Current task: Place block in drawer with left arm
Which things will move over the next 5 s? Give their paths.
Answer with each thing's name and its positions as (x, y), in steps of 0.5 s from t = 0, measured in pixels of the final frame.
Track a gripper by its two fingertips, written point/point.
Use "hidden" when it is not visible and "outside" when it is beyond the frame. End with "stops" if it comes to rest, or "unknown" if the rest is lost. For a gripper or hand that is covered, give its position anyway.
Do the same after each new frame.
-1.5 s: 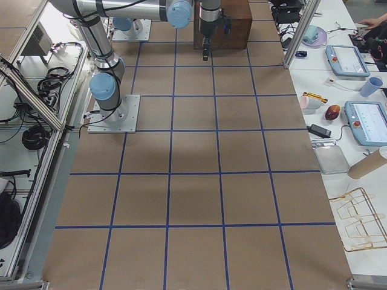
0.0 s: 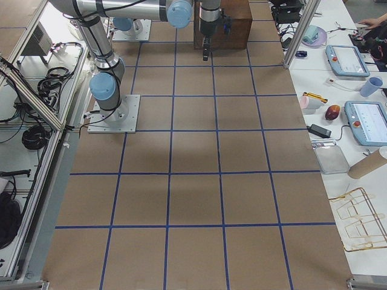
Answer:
robot's left gripper: outside outside outside outside outside outside outside (211, 1)/(213, 2) (210, 3)/(213, 4) (210, 5)/(213, 6) (210, 6)/(213, 7)

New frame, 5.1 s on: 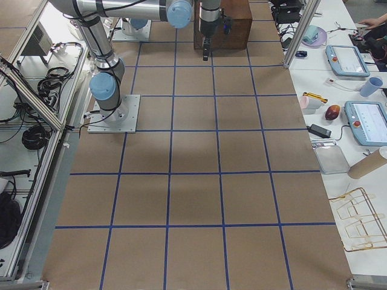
robot's left gripper: (210, 7)/(213, 7) (211, 5)/(214, 7) (212, 4)/(214, 6) (212, 1)/(214, 4) (212, 0)/(213, 3) outside/(213, 3) outside/(212, 1) stops

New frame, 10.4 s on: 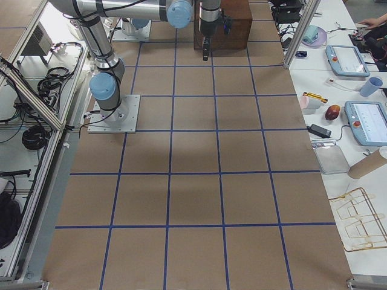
robot's left gripper: outside outside outside outside outside outside outside/(221, 1) outside outside outside outside

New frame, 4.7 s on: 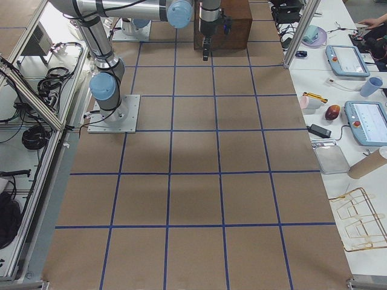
robot's left gripper: outside outside outside outside outside outside outside/(213, 3) outside outside outside outside

